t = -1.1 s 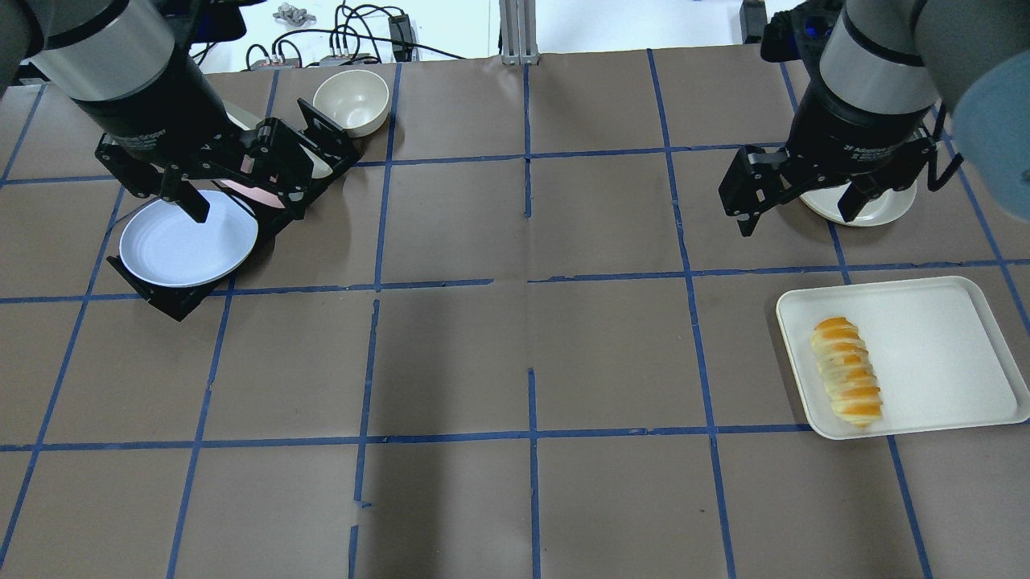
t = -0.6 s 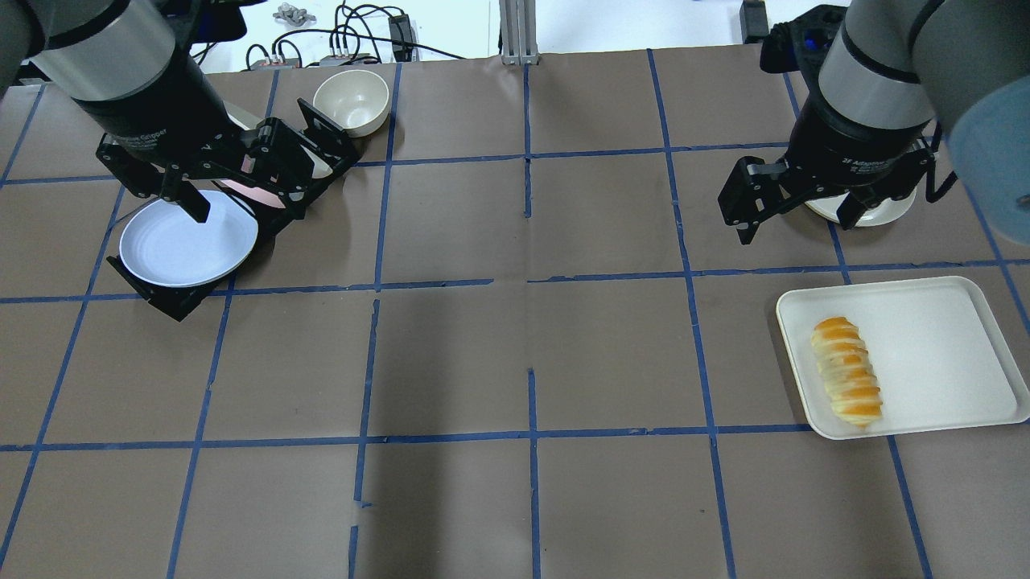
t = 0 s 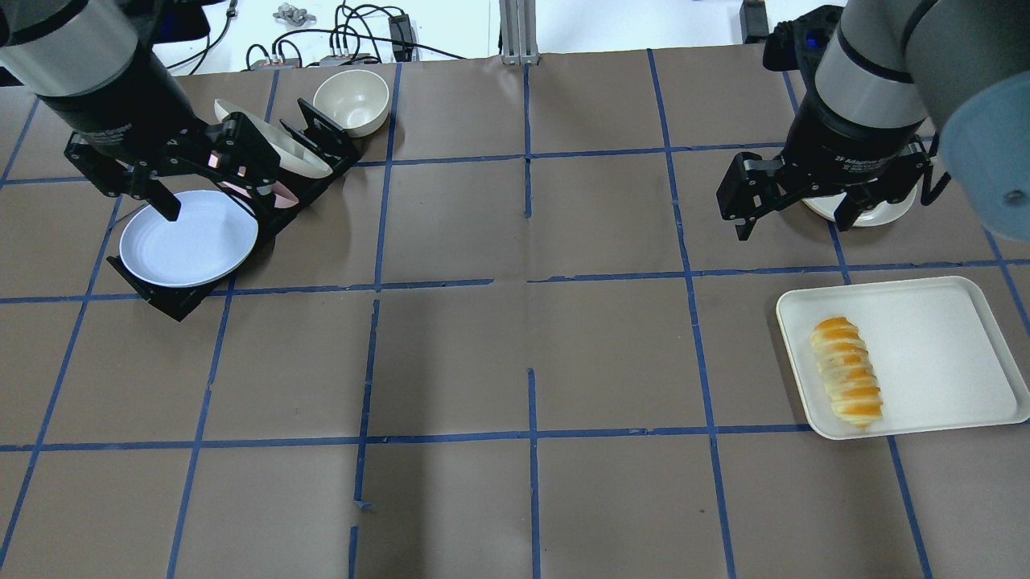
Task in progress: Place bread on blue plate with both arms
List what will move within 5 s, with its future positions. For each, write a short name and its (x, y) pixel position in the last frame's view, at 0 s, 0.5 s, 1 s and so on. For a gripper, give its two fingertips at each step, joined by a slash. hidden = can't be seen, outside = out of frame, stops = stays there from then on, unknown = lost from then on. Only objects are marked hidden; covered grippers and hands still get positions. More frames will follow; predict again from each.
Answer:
blue plate: (188, 238) (188, 238) (188, 238) (188, 238) (188, 238) (188, 238) (178, 228) (182, 228) (194, 235) (206, 242) (337, 241)
golden ridged bread: (847, 372) (847, 372) (847, 372) (847, 372) (848, 372) (856, 367) (866, 340) (838, 313) (790, 290) (742, 268) (728, 268)
robot's left gripper: (179, 213)/(266, 206) (70, 216)/(146, 203) (13, 224)/(75, 213) (64, 226)/(111, 219) (114, 236)/(153, 228) (139, 236)/(161, 232) (133, 216)/(135, 216) (92, 213)/(94, 212) (39, 210)/(42, 210) (129, 219)/(132, 219) (317, 220)/(320, 220)
robot's right gripper: (742, 232)/(834, 224) (788, 265)/(859, 254) (816, 319)/(875, 314) (809, 346)/(864, 342) (820, 361)/(874, 356) (837, 365)/(860, 363) (859, 339)/(866, 338) (837, 265)/(845, 264) (765, 242)/(774, 241) (735, 249)/(743, 248) (713, 256)/(722, 255)

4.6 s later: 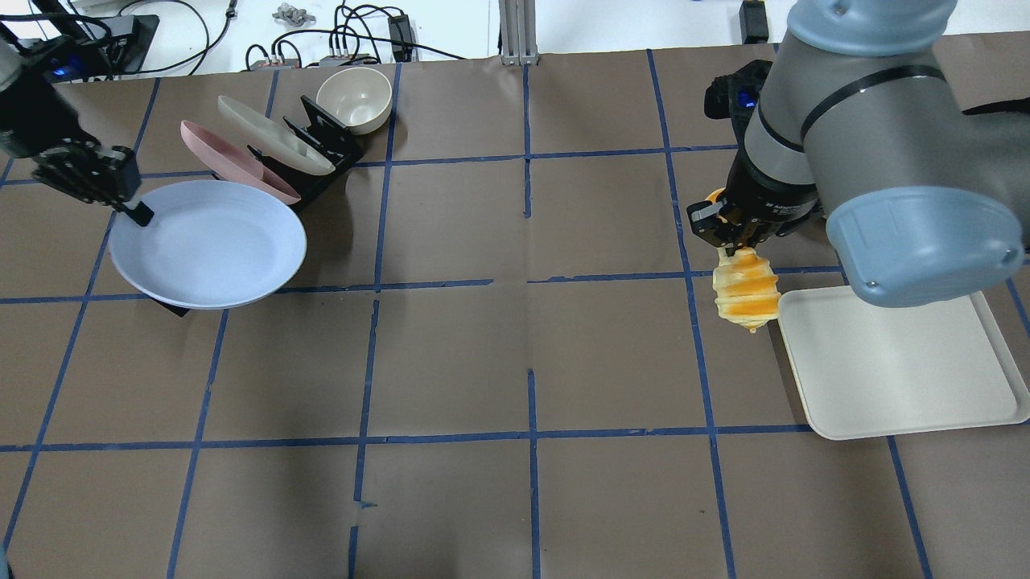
blue plate: (208, 243) (352, 241) (489, 241) (527, 261) (528, 269) stops
golden ridged bread: (737, 265) (727, 269) (714, 271) (662, 267) (622, 267) (556, 256) (524, 259) (520, 263) stops
robot's left gripper: (147, 220)/(150, 220) (334, 221)/(337, 221) (442, 228)/(445, 228) (463, 244)/(480, 242) (371, 219)/(426, 215) (254, 189)/(327, 192) (201, 175)/(288, 180) (209, 202)/(295, 206) stops
robot's right gripper: (732, 250)/(741, 248) (712, 256)/(721, 255) (706, 259)/(714, 258) (648, 254)/(655, 253) (600, 255)/(607, 253) (552, 243)/(559, 241) (515, 246)/(521, 243) (519, 256)/(524, 254) (509, 261)/(538, 245) (511, 246)/(563, 219) (587, 152)/(649, 128)

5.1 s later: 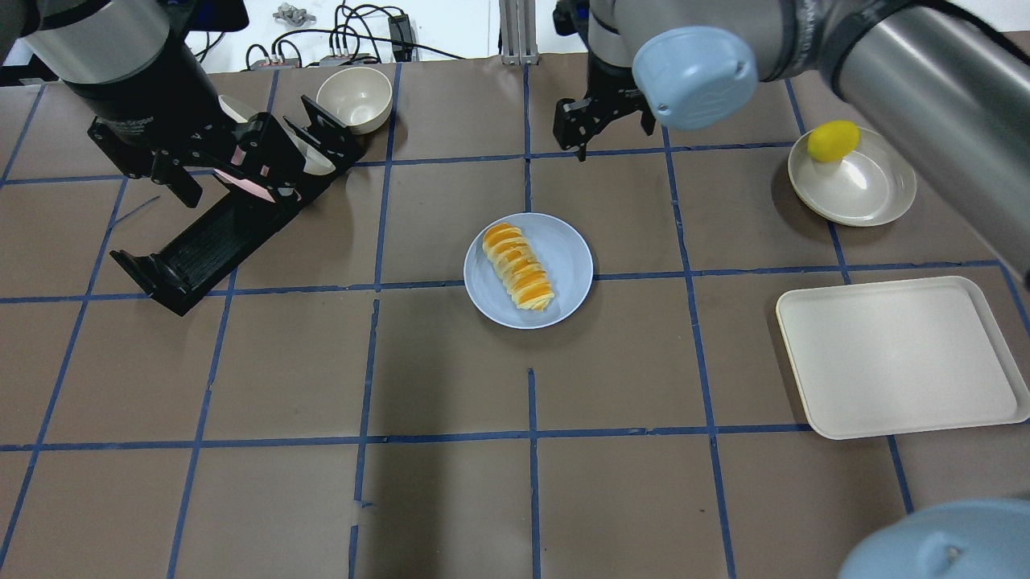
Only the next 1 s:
robot's right gripper: (614, 139)/(677, 114) (719, 128)/(793, 108) (746, 148)/(829, 134)

